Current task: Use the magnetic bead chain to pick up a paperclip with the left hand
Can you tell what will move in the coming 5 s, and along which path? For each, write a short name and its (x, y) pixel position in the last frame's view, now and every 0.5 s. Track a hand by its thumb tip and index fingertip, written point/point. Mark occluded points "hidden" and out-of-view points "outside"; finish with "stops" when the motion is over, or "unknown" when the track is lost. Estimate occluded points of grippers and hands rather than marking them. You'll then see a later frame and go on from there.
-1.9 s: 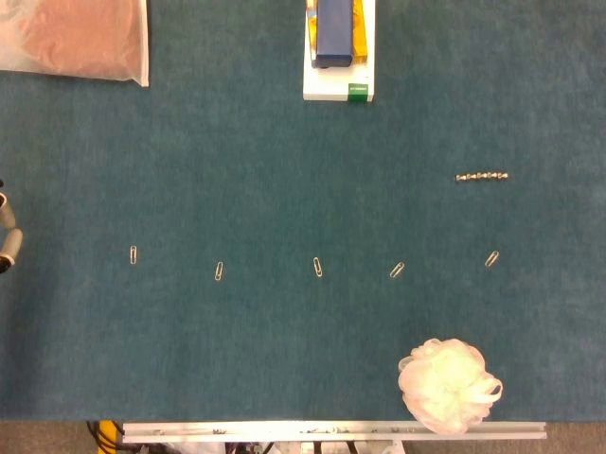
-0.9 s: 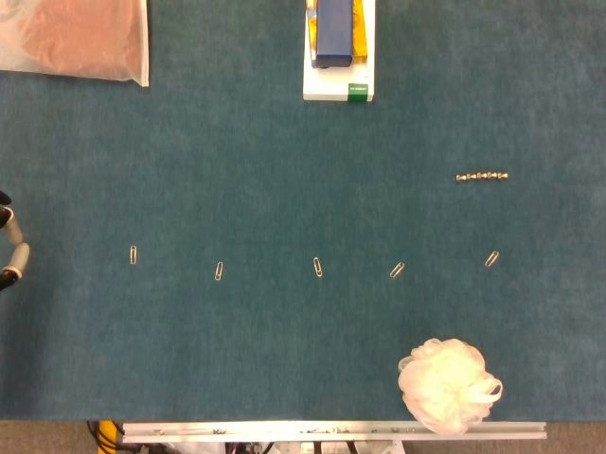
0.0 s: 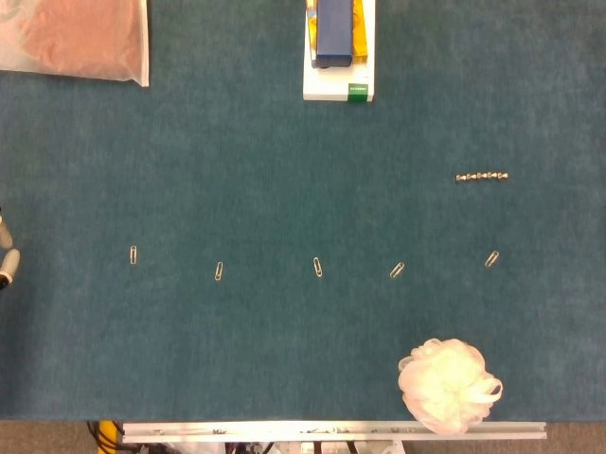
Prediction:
magnetic bead chain: (482, 176) (482, 176) (482, 176) (482, 176) (482, 176) (482, 176) (482, 176) (480, 177) (484, 179) (506, 192) (523, 227)
left robot hand: (15, 252)/(8, 246) (12, 253)/(5, 247) (9, 255)/(2, 250) (9, 255)/(2, 251) (8, 256)/(1, 252) (6, 259)/(0, 254) (5, 259)/(0, 254) (3, 261)/(0, 256) (3, 261)/(0, 256) (6, 262)/(0, 257) (9, 266)/(2, 261)
right robot hand: outside (580, 194)/(580, 154) (547, 185)/(547, 156) (519, 182)/(517, 160) (506, 181)/(503, 162) (501, 183)/(498, 167) (499, 183)/(496, 168) (496, 180)/(494, 170) (500, 180)/(498, 171) (523, 190)/(519, 179) (541, 227)/(536, 216)

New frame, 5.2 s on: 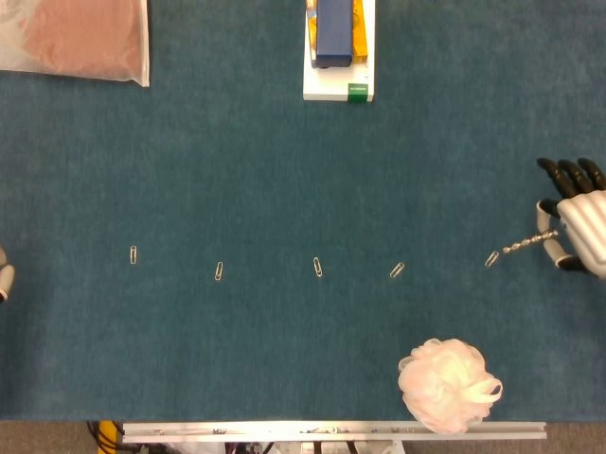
magnetic bead chain: (530, 241) (522, 255) (521, 253) (502, 244) (457, 210) (393, 166) (327, 147) (273, 156) (262, 177) stops
silver paperclip: (491, 259) (491, 259) (496, 259) (476, 249) (431, 218) (368, 176) (305, 159) (264, 171) (273, 191) (279, 184) (279, 184)
left robot hand: (9, 268)/(3, 262) (4, 270)/(0, 265) (4, 271)/(0, 266) (2, 273)/(0, 268) (3, 275)/(0, 269) (1, 279)/(0, 272) (0, 278)/(0, 271) outside outside (7, 270)/(0, 262) (88, 243)/(96, 213)
right robot hand: (548, 242)/(544, 231) (538, 256)/(533, 245) (538, 253)/(533, 243) (518, 243)/(514, 233) (473, 210)/(468, 199) (409, 165)/(403, 153) (343, 144)/(336, 133) (278, 144)/(263, 122) (278, 151)/(248, 96) (345, 149)/(303, 53) (505, 140)/(486, 31)

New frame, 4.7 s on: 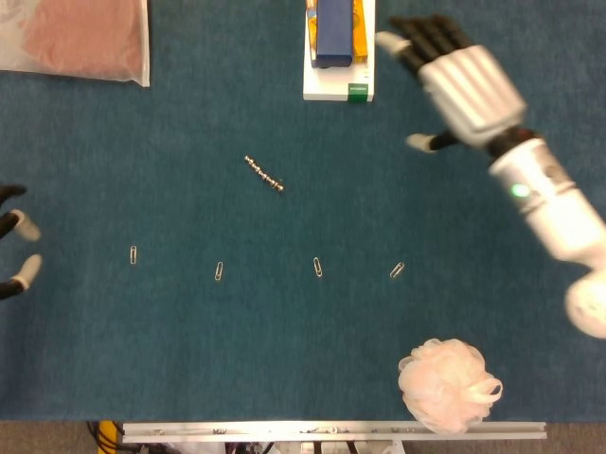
left robot hand: (37, 257)/(36, 236) (122, 233)/(135, 197) (164, 202)/(187, 177) (193, 184)/(219, 158) (212, 183)/(226, 169) (226, 197)/(244, 168) (242, 184)/(257, 160) (246, 184)/(260, 162) (248, 182)/(262, 161) stops
right robot hand: (409, 140)/(378, 37) (569, 140)/(559, 26) outside outside outside outside outside outside outside outside outside

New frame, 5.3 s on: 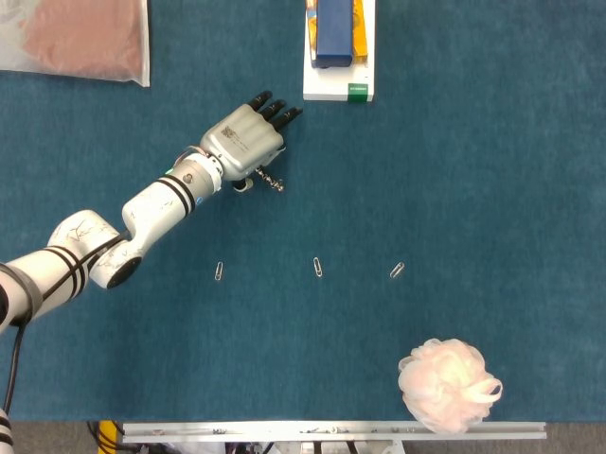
magnetic bead chain: (264, 174) (264, 174) (264, 174) (264, 175) (263, 176) (261, 178) (257, 179) (246, 180) (230, 201) (211, 233) (206, 253)
silver paperclip: (279, 184) (279, 184) (279, 184) (279, 184) (279, 184) (277, 186) (272, 188) (262, 187) (248, 208) (230, 239) (225, 258)
left robot hand: (251, 181)/(263, 163) (256, 176)/(263, 163) (256, 175)/(262, 164) (254, 176)/(261, 166) (254, 177)/(260, 168) (252, 177)/(256, 169) (246, 176)/(251, 169) (233, 179)/(237, 171) (217, 202)/(221, 192) (199, 236)/(202, 225) (193, 256)/(196, 246)

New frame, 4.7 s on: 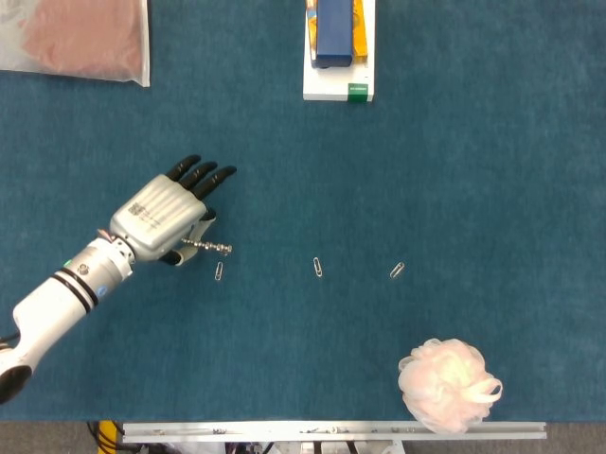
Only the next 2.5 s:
magnetic bead chain: (206, 245) (205, 259) (202, 264) (196, 259) (161, 220) (89, 204)
silver paperclip: (225, 251) (224, 263) (220, 269) (214, 261) (182, 219) (109, 211)
silver paperclip: (219, 270) (219, 270) (219, 270) (216, 264) (184, 222) (105, 214)
left robot hand: (194, 248)/(198, 237) (192, 261)/(195, 252) (188, 267)/(191, 258) (183, 262)/(185, 252) (149, 226)/(150, 214) (75, 201)/(83, 148)

